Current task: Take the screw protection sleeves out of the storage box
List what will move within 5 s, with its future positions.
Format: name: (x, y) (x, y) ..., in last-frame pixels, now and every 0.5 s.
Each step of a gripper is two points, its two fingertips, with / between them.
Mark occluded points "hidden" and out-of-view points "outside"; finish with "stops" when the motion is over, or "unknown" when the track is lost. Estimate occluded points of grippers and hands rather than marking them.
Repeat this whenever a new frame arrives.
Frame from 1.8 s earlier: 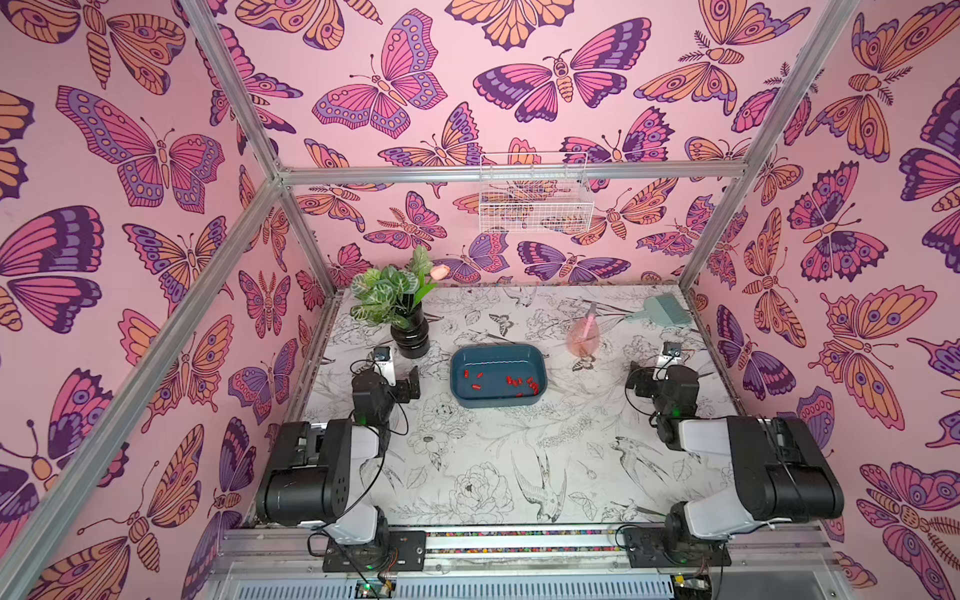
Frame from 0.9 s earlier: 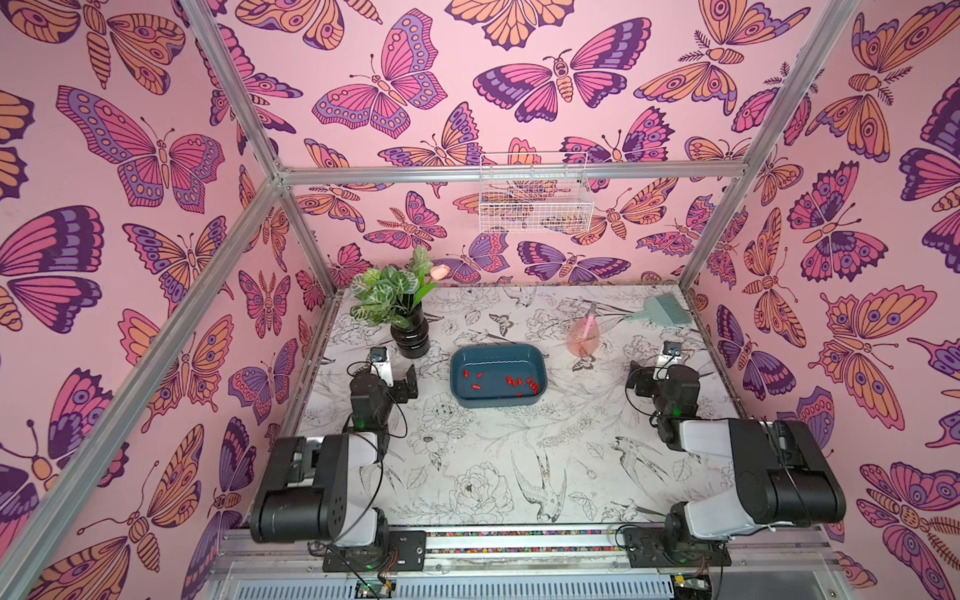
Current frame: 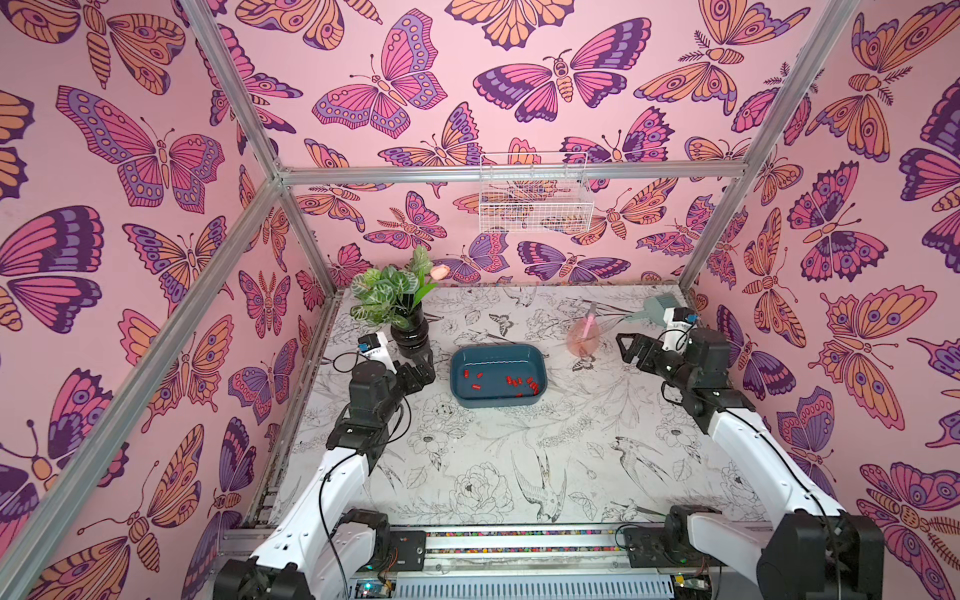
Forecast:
small red sleeve: (466, 374) (466, 374) (466, 374) (466, 374) (466, 374) hidden hidden hidden hidden hidden (485, 361)
robot's left gripper: (398, 363)/(429, 351) (416, 379)/(441, 365) (422, 387)/(445, 373) (431, 388)/(450, 375) (441, 381)/(452, 374) (446, 379)/(456, 373) stops
robot's right gripper: (618, 337)/(646, 346) (561, 337)/(585, 338) (506, 351)/(524, 348) (480, 361)/(494, 358) (469, 361)/(480, 359) (463, 367)/(473, 366) (463, 373)/(472, 371) (460, 373)/(468, 372) (462, 371)/(466, 370) (466, 354)/(471, 353) (486, 357)/(491, 356)

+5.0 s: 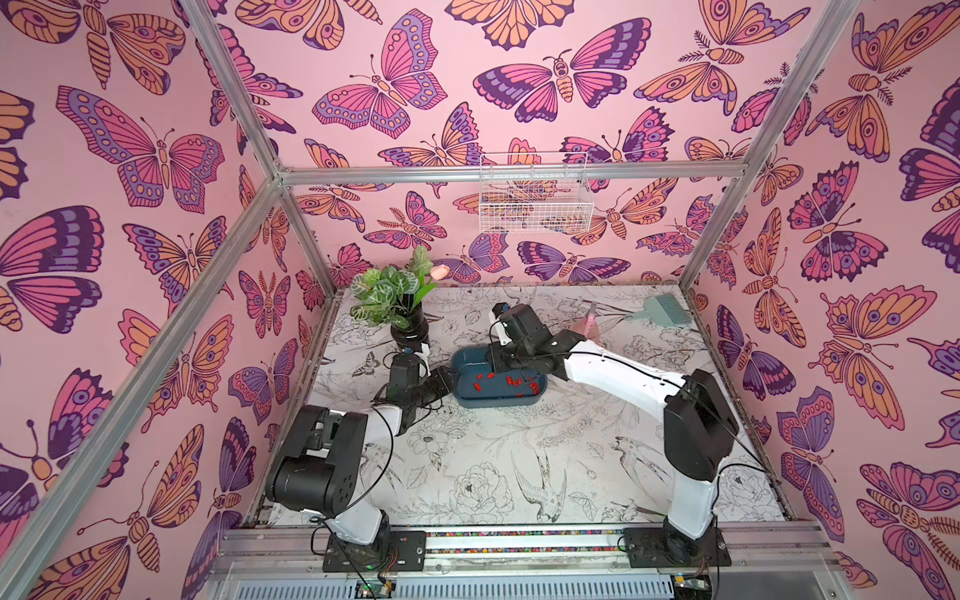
robot's right gripper: (486, 357)/(491, 356) (535, 356)/(542, 355) (510, 360)/(523, 360) (483, 365)/(495, 364) (476, 364)/(490, 364) (471, 367)/(485, 366) (474, 366)/(484, 365) (476, 365)/(480, 365) (485, 365)/(487, 365) (512, 356)/(514, 355) (570, 361)/(572, 361)

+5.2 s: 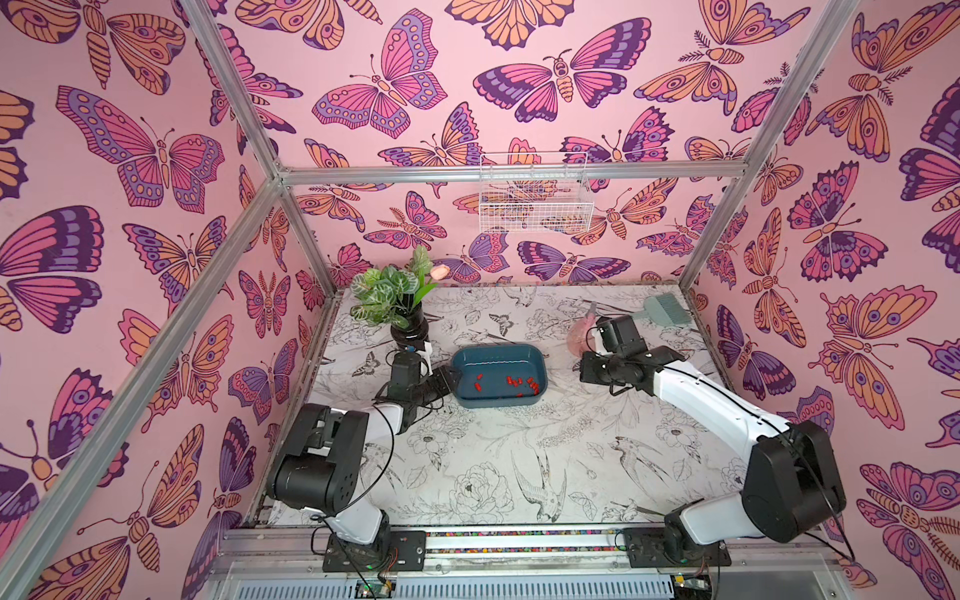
robot's right gripper: (581, 370)/(583, 371) (577, 386)/(579, 386) (575, 394)/(578, 394) (574, 397)/(580, 397) (573, 377)/(597, 379) (535, 349)/(563, 347) (486, 362)/(503, 360) (479, 375)/(491, 373) (478, 375)/(490, 374) stops

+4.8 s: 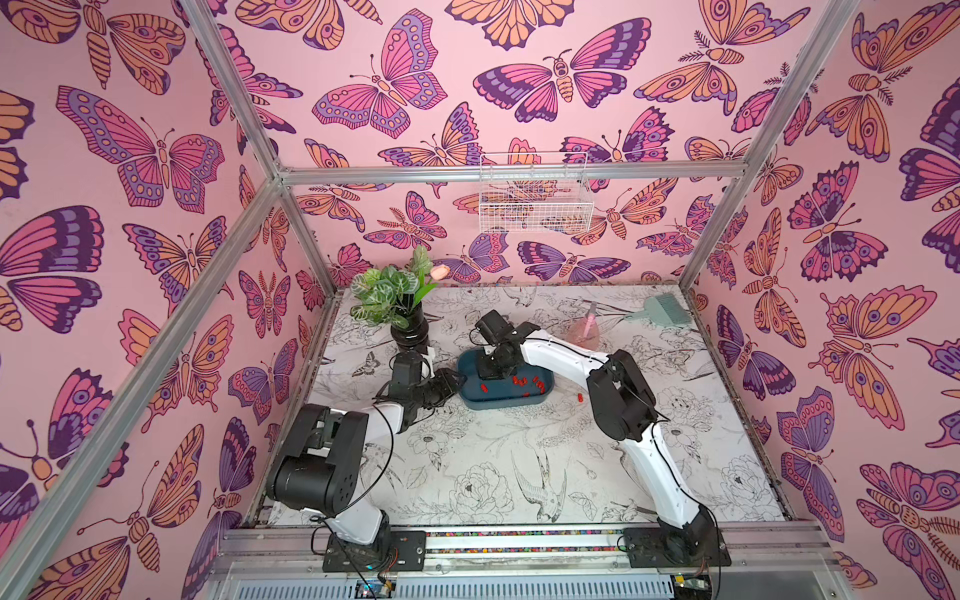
robot's right gripper: (479, 376)/(485, 376) (482, 376)/(483, 376) (485, 366)/(486, 366) (506, 362)/(507, 362) (556, 374)/(557, 374) (584, 384)/(585, 384) (587, 397)/(588, 397) (585, 401)/(587, 401) (582, 400)/(591, 400) (573, 364)/(589, 364) (528, 358)/(544, 357)

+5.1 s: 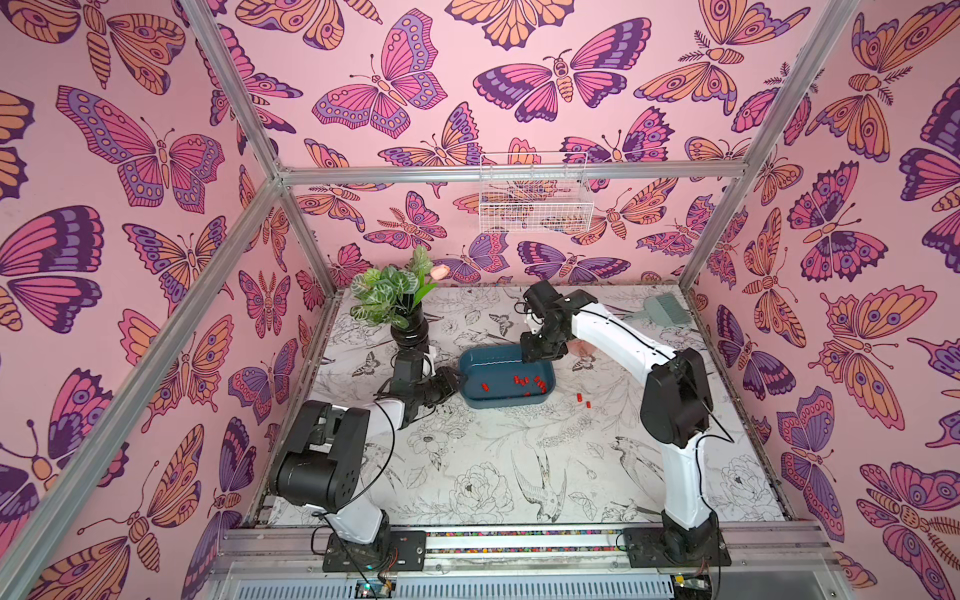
small red sleeve: (518, 379) (518, 379) (518, 379) (518, 379) (518, 379) hidden hidden hidden (591, 388) (592, 391) hidden
robot's right gripper: (522, 361)/(538, 359) (515, 371)/(529, 369) (509, 378)/(522, 377) (510, 378)/(519, 377) (512, 378)/(516, 378) (513, 371)/(514, 370) (516, 360)/(518, 360) (551, 356)/(554, 356) (583, 379)/(586, 379) (593, 386)/(597, 387) (586, 396)/(594, 397)

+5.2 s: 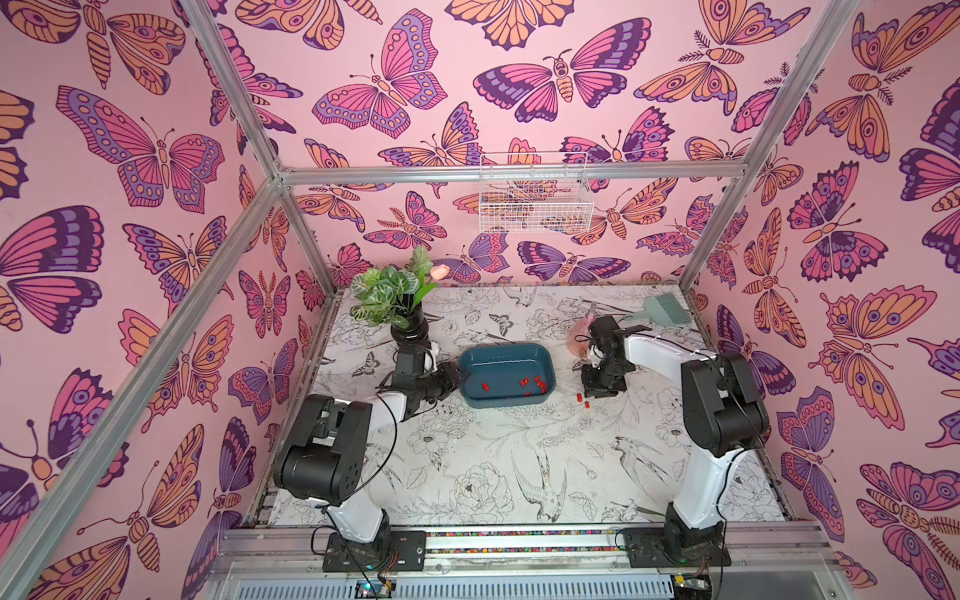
small red sleeve: (486, 387) (486, 387) (486, 387) (486, 387) (487, 385) (499, 388) (508, 393) (492, 383) (491, 371) (495, 366) (502, 369)
small red sleeve: (523, 382) (523, 382) (523, 382) (523, 382) (525, 385) (533, 396) (537, 400) (530, 390) (527, 378) (530, 371) (535, 371)
small red sleeve: (538, 381) (538, 381) (538, 381) (538, 381) (539, 385) (541, 396) (541, 400) (536, 390) (533, 379) (536, 372) (542, 372)
robot's right gripper: (585, 395)/(595, 396) (596, 380)/(611, 381) (603, 394)/(618, 395) (602, 393)/(616, 395) (601, 394)/(615, 395) (600, 395)/(613, 397) (598, 396)/(611, 397) (597, 396)/(610, 398) (598, 398)/(610, 400) (598, 396)/(610, 397) (590, 378)/(606, 379)

